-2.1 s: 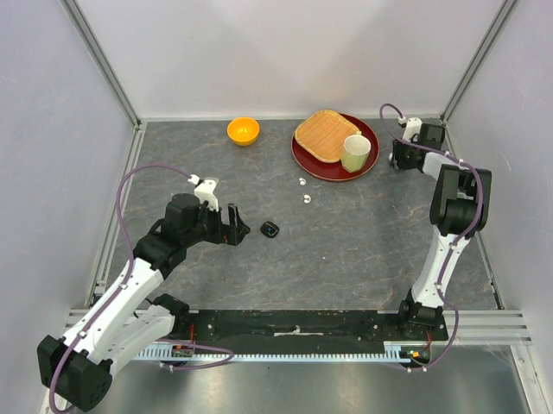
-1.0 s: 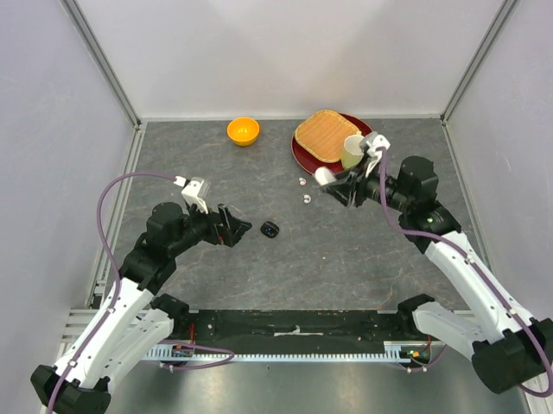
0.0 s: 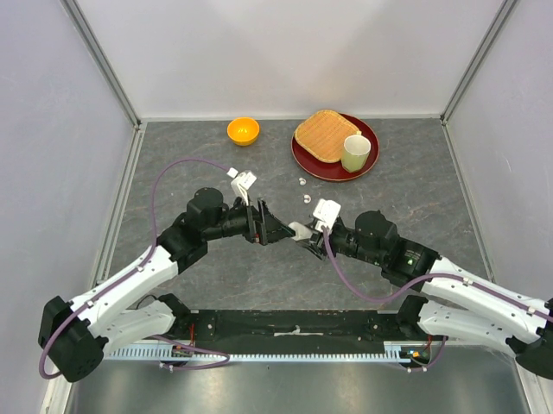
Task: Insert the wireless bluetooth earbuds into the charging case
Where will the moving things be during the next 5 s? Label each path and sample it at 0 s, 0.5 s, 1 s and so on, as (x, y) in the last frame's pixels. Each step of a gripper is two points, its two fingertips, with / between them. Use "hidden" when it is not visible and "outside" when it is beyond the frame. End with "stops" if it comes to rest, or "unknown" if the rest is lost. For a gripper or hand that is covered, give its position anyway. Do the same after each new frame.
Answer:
white charging case: (300, 230) (296, 233) (296, 230) (296, 230) (271, 223) (252, 218) (249, 217) (250, 219) stops
robot's left gripper: (281, 227)/(294, 232) (290, 228)/(295, 230) (292, 231)/(296, 233) (293, 232)/(296, 233) (273, 222)/(276, 224) (248, 218)/(252, 223) (249, 216)/(253, 223) (249, 217)/(253, 224) (251, 218)/(255, 225) (254, 217)/(258, 223) (258, 217)/(264, 227)
robot's right gripper: (298, 240)/(304, 227) (290, 241)/(297, 228) (292, 238)/(299, 225) (292, 238)/(300, 226) (289, 240)/(310, 215) (294, 206)/(316, 201) (260, 212)/(265, 226) (257, 211)/(257, 226) (254, 215)/(254, 224) (256, 214)/(256, 222) (254, 218)/(255, 226)

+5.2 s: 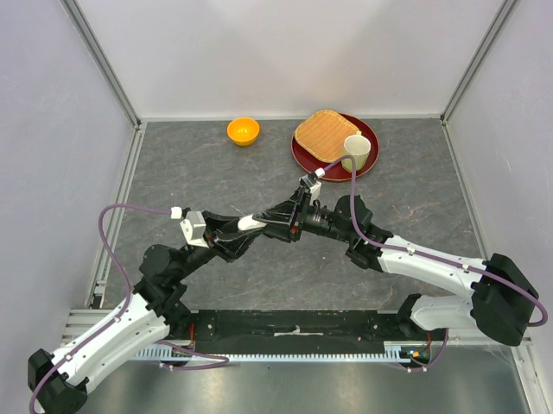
white charging case: (251, 223) (251, 223) (251, 223) (252, 223) (251, 223) (247, 225) (252, 228) (253, 231) (255, 234) stops
robot's left gripper: (258, 217)/(264, 227) (255, 215)/(262, 226) (257, 215)/(263, 227) (259, 218)/(263, 225) (259, 220)/(262, 227) (252, 221)/(255, 228) (258, 225)/(261, 232) (260, 229)/(263, 237) (263, 235)/(266, 243) (261, 238)/(264, 245) (257, 237)/(260, 245)
robot's right gripper: (254, 218)/(255, 226) (254, 219)/(254, 227) (255, 219)/(255, 227) (255, 218)/(255, 226) (258, 218)/(261, 231) (268, 222)/(283, 218) (262, 235)/(278, 229) (262, 232)/(277, 227) (265, 226)/(282, 222) (283, 214)/(301, 214) (312, 201)/(336, 207)

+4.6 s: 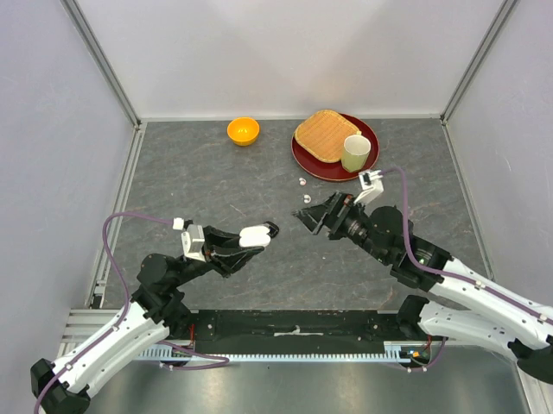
white charging case: (255, 236) (250, 235) (235, 233) (230, 232) stops
robot's left gripper: (261, 238)/(263, 246) (256, 237)/(259, 244) (243, 231)/(247, 238) (235, 232)/(239, 238) (238, 231)/(242, 238) (231, 230)/(235, 237) stops
robot's right gripper: (294, 210)/(313, 212) (311, 203)/(336, 208) (313, 203)/(340, 209) (311, 201)/(337, 206) (322, 202)/(337, 205) (314, 179)/(339, 184) (329, 188)/(350, 193) (329, 200)/(341, 204) (318, 202)/(328, 206) (310, 200)/(318, 204) (309, 199)/(316, 202)

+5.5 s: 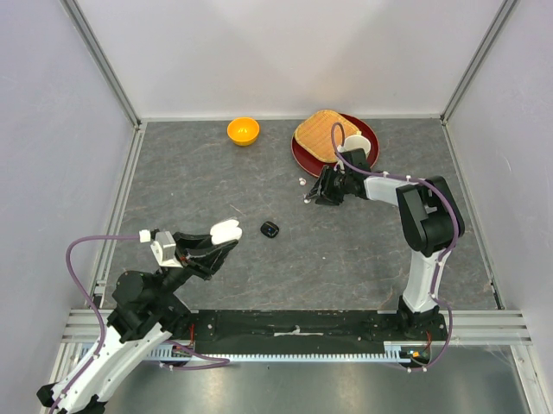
white earbud: (307, 198) (307, 198) (307, 198) (306, 198) (305, 198) (303, 198) (301, 198) (301, 198) (305, 206) (314, 232) (312, 243)
robot's right gripper: (308, 197)/(317, 201) (310, 196)/(318, 200) (310, 198)/(317, 201) (308, 199)/(313, 200) (307, 199)/(310, 200) (304, 200)/(307, 201) (302, 198)/(306, 199) (301, 197)/(304, 198) (305, 208)/(307, 208) (314, 234)/(317, 235) (314, 238)/(324, 244)

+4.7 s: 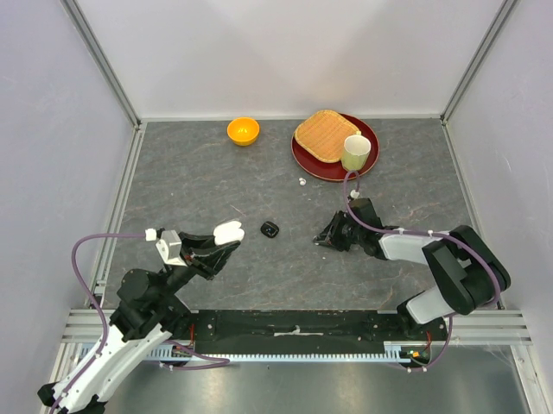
white charging case: (228, 233) (229, 233) (229, 233) (229, 233) (229, 233) (229, 233) (230, 233) (230, 233) (232, 237) (244, 246) (253, 248)
white earbud: (316, 241) (311, 243) (309, 244) (309, 243) hidden hidden hidden hidden (295, 204) (284, 213) (278, 236)
robot's left gripper: (234, 234)/(239, 240) (235, 234)/(239, 240) (235, 233)/(239, 239) (235, 233)/(239, 239) (235, 233)/(239, 239) (235, 233)/(239, 239) (236, 234)/(240, 239) (236, 234)/(240, 240) (239, 238)/(243, 244) (247, 247)/(250, 256) (260, 249)/(261, 257)
robot's right gripper: (315, 240)/(319, 242) (320, 240)/(330, 244) (307, 233)/(316, 233) (302, 243)/(311, 242) (303, 243)/(310, 242) (306, 241)/(313, 240) (311, 239)/(317, 238) (318, 238)/(318, 238) (302, 212)/(302, 212) (284, 209)/(284, 209) (285, 235)/(285, 235)

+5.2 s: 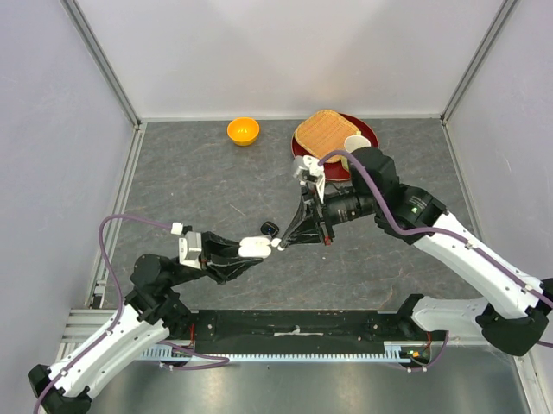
white charging case: (255, 248) (257, 253) (256, 254) (254, 252) (252, 251) (252, 249) (252, 247) (250, 247) (243, 249) stops
white earbud: (277, 244) (269, 253) (264, 255) (262, 254) (260, 253) (259, 251) (258, 249) (258, 249) (253, 252) stops
robot's left gripper: (261, 248)/(262, 257) (264, 254)/(265, 263) (264, 256)/(264, 265) (261, 253)/(262, 261) (260, 251)/(261, 260) (259, 252)/(261, 260) (259, 248)/(260, 256) (257, 246)/(258, 255) (251, 249)/(253, 257) (247, 250)/(249, 259) (246, 250)/(248, 258)
robot's right gripper: (281, 241)/(281, 241) (272, 251)/(272, 251) (268, 255)/(268, 255) (266, 255)/(266, 254) (264, 253)/(264, 253) (263, 257)/(263, 254) (263, 260)/(263, 246) (270, 237)/(279, 210) (304, 174)/(323, 170) (307, 187)/(319, 190) (303, 183)/(311, 186)

